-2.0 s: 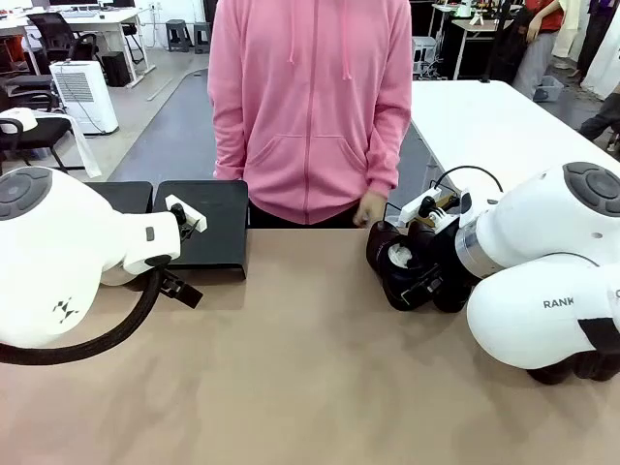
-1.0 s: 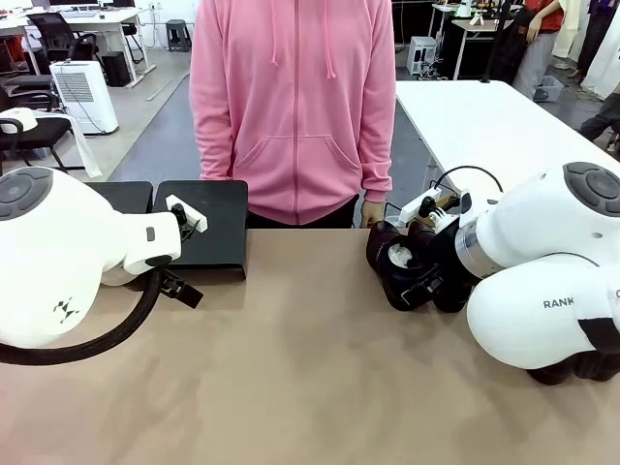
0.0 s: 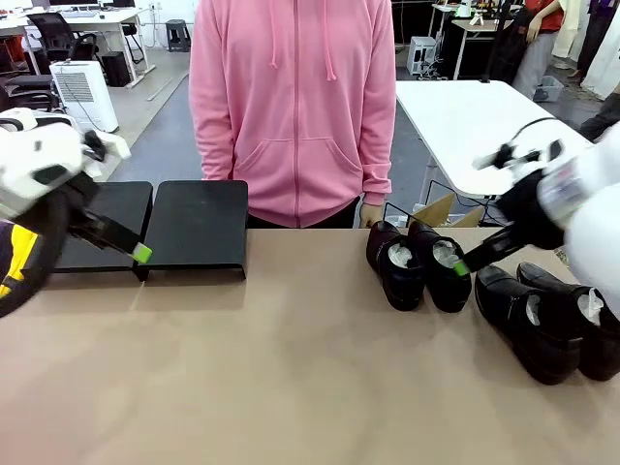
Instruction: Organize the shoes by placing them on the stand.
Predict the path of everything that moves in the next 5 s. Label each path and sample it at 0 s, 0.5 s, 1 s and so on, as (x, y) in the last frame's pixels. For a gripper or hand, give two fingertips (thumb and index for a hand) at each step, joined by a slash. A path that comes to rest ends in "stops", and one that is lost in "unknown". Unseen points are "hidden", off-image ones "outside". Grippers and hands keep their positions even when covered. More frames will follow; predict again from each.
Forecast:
black leather dress shoe: (528, 325) (528, 325) (528, 325) (528, 325) (523, 323) (495, 198) (376, 155) (317, 132) (303, 126) (313, 123) (313, 119)
wooden shoe brush: hidden hidden hidden hidden hidden hidden hidden (215, 181) (247, 106) (295, 105) (300, 98)
hand on the left: (226, 211)/(217, 223) (227, 211)/(218, 223) (230, 210)/(221, 222) (227, 201)/(218, 213) (223, 195)/(215, 206) (218, 204)/(208, 216) (201, 205)/(191, 215) (209, 186)/(202, 196) (250, 92)/(255, 105) (302, 90)/(300, 100) (303, 95)/(314, 79)
hand on the right: (360, 227)/(368, 233) (364, 226)/(372, 232) (416, 216)/(429, 217) (491, 276)/(536, 281) (485, 300)/(546, 293) (460, 191)/(492, 180) (358, 151)/(386, 153) (316, 129)/(323, 147) (315, 122)/(306, 148) (330, 115)/(321, 140) (332, 113)/(321, 137)
robot's left gripper: (146, 258)/(110, 244) (104, 242)/(73, 236) (98, 244)/(66, 239) stops
robot's right gripper: (493, 249)/(456, 268) (591, 235)/(553, 247) (613, 237)/(575, 244) (614, 236)/(576, 243) (615, 236)/(576, 243) (615, 236)/(576, 243) (615, 236)/(576, 243) (611, 236)/(573, 244) (553, 225)/(509, 231) (500, 215)/(455, 220) (499, 215)/(454, 220)

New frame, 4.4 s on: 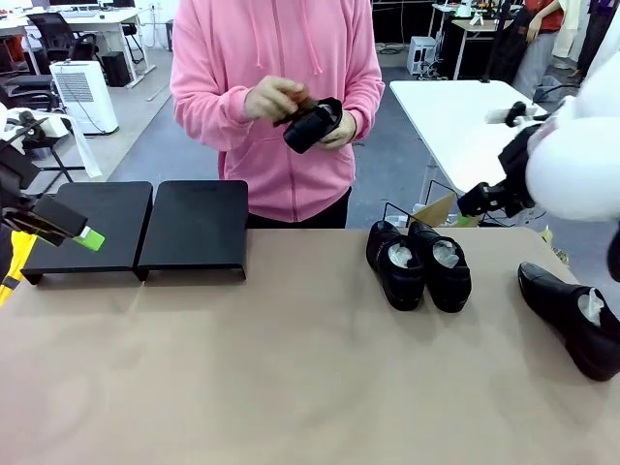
black leather shoe with paper stuffing: (395, 264) (395, 264) (395, 264) (395, 264) (395, 264) (395, 264) (395, 264) (395, 264) (395, 264) (395, 264) (380, 253)
black leather dress shoe: (313, 124) (313, 118) (316, 123) (318, 125) (322, 114) (324, 109) (320, 110) (316, 113) (318, 128) (320, 143) (317, 147)
wooden shoe brush: (294, 107) (298, 98) (305, 99) (307, 101) (297, 99) (294, 99) (291, 94) (289, 89) (292, 106) (296, 123) (307, 119)
hand on the left: (302, 88)/(296, 106) (302, 95)/(313, 78) (307, 97)/(319, 81) (307, 98)/(320, 83) (298, 90)/(307, 84) (294, 86)/(298, 90) (290, 79)/(292, 89) (290, 75)/(292, 87) (297, 95)/(306, 100) (304, 115)/(319, 113) (311, 110)/(326, 107)
hand on the right: (329, 116)/(321, 141) (331, 112)/(321, 137) (334, 115)/(324, 140) (336, 116)/(326, 142) (339, 111)/(325, 133) (340, 109)/(325, 128) (340, 109)/(326, 127) (341, 110)/(330, 127) (339, 111)/(333, 132) (338, 111)/(336, 137) (331, 115)/(343, 143)
robot's right gripper: (505, 215)/(460, 219) (499, 214)/(454, 218) (471, 240)/(428, 246) (448, 238)/(410, 242) (436, 238)/(412, 239) (424, 250)/(401, 250) (423, 255)/(401, 254) (421, 260)/(399, 259) (418, 263)/(400, 263) (414, 264)/(413, 264) (402, 251)/(400, 251)

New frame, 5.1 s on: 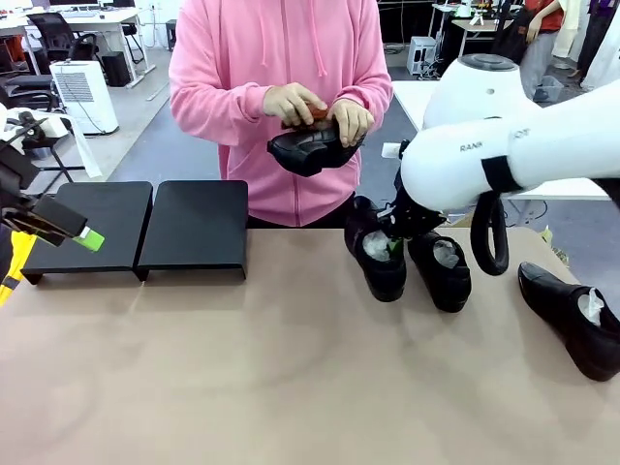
black leather shoe with paper stuffing: (375, 248) (340, 302) (348, 297) (309, 341) (298, 354) stops
black leather dress shoe: (317, 148) (312, 144) (320, 144) (322, 133) (329, 111) (345, 98) (358, 94) (363, 100) (369, 103) (372, 101) (379, 99)
wooden shoe brush: (307, 118) (294, 125) (298, 126) (293, 125) (301, 104) (312, 96) (320, 95) (324, 99) stops
hand on the left: (311, 109)/(326, 107) (288, 113)/(300, 114) (297, 115)/(310, 118) (297, 109)/(301, 123) (302, 89)/(305, 99) (315, 81)/(319, 86) (324, 81)/(330, 82) (326, 86)/(333, 87) (325, 84)/(333, 89) (331, 82)/(339, 88) (332, 86)/(340, 87)
hand on the right: (329, 116)/(345, 145) (326, 114)/(342, 140) (335, 115)/(344, 136) (341, 115)/(342, 136) (346, 108)/(337, 137) (348, 105)/(341, 128) (350, 105)/(345, 120) (350, 105)/(345, 116) (351, 102)/(345, 113) (351, 101)/(344, 113) (359, 104)/(356, 115)
robot's left gripper: (97, 245)/(64, 240) (97, 245)/(64, 240) (97, 245)/(64, 240) (97, 245)/(63, 240) (97, 245)/(63, 240) (97, 245)/(63, 240) (96, 245)/(63, 240) (97, 245)/(63, 240) (110, 253)/(76, 246) (157, 298)/(110, 292) (168, 301)/(119, 294)
robot's right gripper: (396, 248)/(395, 248) (365, 300)/(363, 300) (376, 290)/(374, 290) (326, 340)/(324, 340) (320, 356)/(310, 355) (337, 347)/(301, 342) (349, 351)/(298, 343) (348, 351)/(298, 343) (359, 345)/(307, 337) (419, 302)/(365, 280) (432, 297)/(378, 272)

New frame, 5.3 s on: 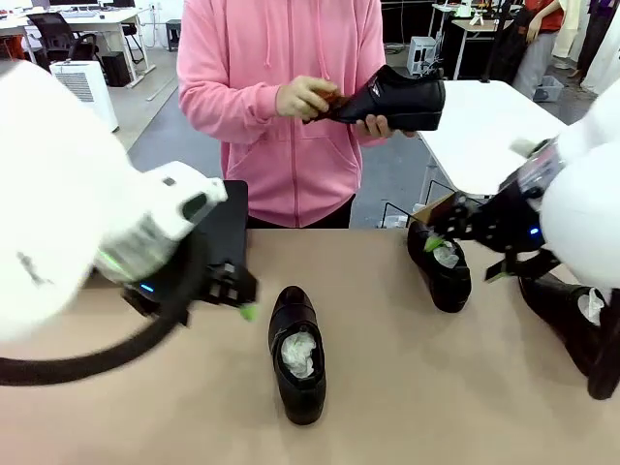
black leather shoe with paper stuffing: (297, 355) (297, 355) (297, 355) (297, 355) (297, 355) (297, 355) (302, 354) (301, 352) (243, 312) (170, 264) (125, 224)
black leather dress shoe: (386, 101) (374, 108) (378, 110) (371, 116) (374, 121) (383, 124) (378, 127) (390, 124) (389, 119) (387, 113) (388, 122)
wooden shoe brush: (324, 103) (326, 99) (332, 105) (348, 92) (356, 91) (343, 104) (349, 109) (346, 111) (346, 112) (343, 115) (310, 123)
hand on the left: (327, 90)/(337, 87) (331, 88)/(343, 82) (338, 94)/(348, 90) (357, 79)/(368, 72) (365, 80)/(379, 71) (353, 94)/(365, 88) (357, 98)/(371, 92) (354, 102)/(366, 96) (351, 100)/(362, 105) (344, 100)/(354, 118) (310, 108)/(317, 128)
hand on the right: (368, 107)/(370, 116) (366, 108)/(365, 129) (400, 111)/(387, 131) (397, 108)/(395, 130) (398, 108)/(400, 134) (401, 108)/(407, 141) (407, 102)/(405, 143) (406, 98)/(415, 143) (396, 102)/(398, 134) (387, 107)/(376, 123) (401, 109)/(378, 137)
robot's left gripper: (247, 313)/(188, 317) (294, 340)/(233, 351) (329, 356)/(266, 359) (368, 355)/(308, 352) (371, 355)/(315, 358) (368, 352)/(317, 354) (352, 355)/(326, 356) (328, 350)/(326, 350) (321, 360)/(318, 360) (204, 267)/(202, 267) (129, 211)/(127, 210)
robot's right gripper: (484, 277)/(431, 246) (514, 273)/(461, 235) stops

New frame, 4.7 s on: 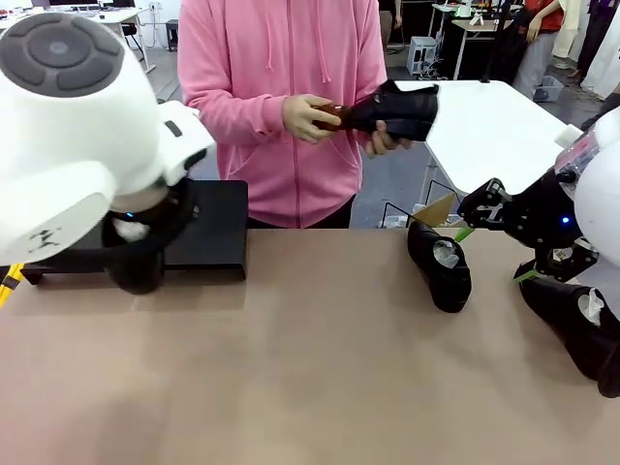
black leather shoe with paper stuffing: (136, 229) (119, 220) (90, 208) (44, 190) (43, 188) (51, 198) (56, 207) (59, 212) (60, 214) stops
black leather dress shoe: (389, 112) (388, 129) (380, 140) (365, 143) (431, 163) (508, 264) (526, 309) (529, 325) stops
wooden shoe brush: (330, 117) (296, 127) (271, 137) (261, 149) (264, 157) (282, 161) (286, 161) (284, 161) (277, 163) (269, 160) (269, 157)
hand on the left: (332, 102)/(340, 121) (296, 113)/(302, 133) (270, 124)/(275, 145) (261, 136)/(266, 157) (265, 145)/(269, 168) (283, 149)/(281, 173) (287, 149)/(284, 173) (285, 150)/(283, 174) (277, 151)/(278, 174) (269, 149)/(273, 172) (269, 144)/(275, 168)
hand on the right: (391, 107)/(380, 123) (407, 111)/(377, 146) (404, 114)/(368, 158) (374, 115)/(350, 152) (421, 142)/(435, 148) (482, 239)/(524, 236) (493, 280)/(543, 276) (467, 274)/(510, 270) (404, 224)/(424, 223) (362, 217)/(372, 222) (350, 219)/(356, 226)
robot's left gripper: (165, 228)/(163, 228) (129, 214)/(127, 214) (127, 213)/(124, 212) (63, 185)/(61, 185) (64, 184)/(62, 183) (73, 204)/(71, 203) (71, 203)/(69, 202) (76, 214)/(74, 214) (73, 211)/(70, 210) (81, 221)/(60, 215) (82, 214)/(48, 206)
robot's right gripper: (515, 275)/(461, 237) (515, 275)/(462, 236) (515, 275)/(462, 236) (515, 275)/(461, 236) (515, 275)/(461, 236) (508, 288)/(451, 252) (486, 359)/(416, 327) (493, 350)/(424, 316) stops

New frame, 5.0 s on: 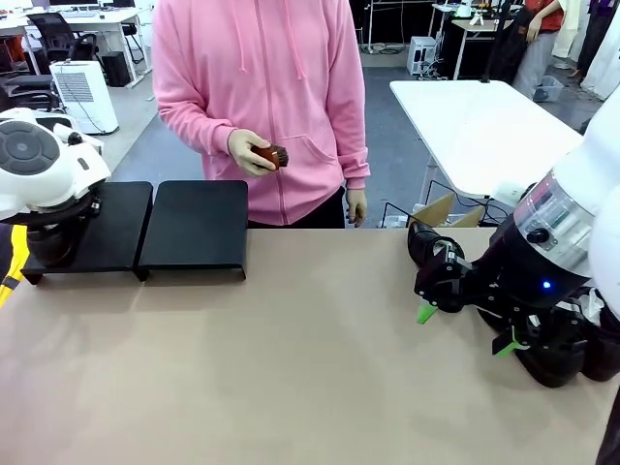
black leather dress shoe: (575, 320) (575, 320) (577, 318) (578, 316) (495, 217) (380, 155) (315, 147) (310, 140) (307, 132) (317, 122) (316, 119)
wooden shoe brush: (269, 157) (291, 161) (295, 163) (287, 163) (289, 162) (273, 157) (255, 153) (263, 134) (285, 106) (303, 100) (297, 103)
hand on the left: (269, 144)/(275, 168) (292, 148)/(293, 172) (297, 151)/(294, 175) (290, 152)/(284, 176) (290, 150)/(290, 174) (274, 145)/(277, 169) (255, 140)/(258, 164) (263, 121)/(264, 143) (286, 95)/(289, 106) (307, 98)/(320, 84) (299, 98)/(311, 85)
hand on the right: (350, 219)/(356, 226) (460, 231)/(481, 234) (518, 258)/(552, 256) (541, 294)/(588, 286) (465, 200)/(497, 199) (365, 138)/(379, 159) (312, 126)/(312, 170) (317, 120)/(307, 165) (324, 125)/(311, 158) (334, 136)/(326, 150) (329, 135)/(319, 147)
robot's left gripper: (82, 214)/(48, 206) (84, 219)/(51, 211) (84, 219)/(51, 210) (110, 211)/(74, 205) (136, 282)/(103, 280) (94, 241)/(56, 241) (98, 244)/(60, 244) stops
robot's right gripper: (493, 350)/(423, 316) (493, 350)/(423, 316) (493, 350)/(423, 316) (493, 350)/(423, 316) (493, 350)/(424, 316) (515, 323)/(446, 296) (516, 249)/(455, 244) (493, 247)/(442, 244) (493, 240)/(441, 240) (456, 237)/(412, 239) (448, 250)/(406, 249)

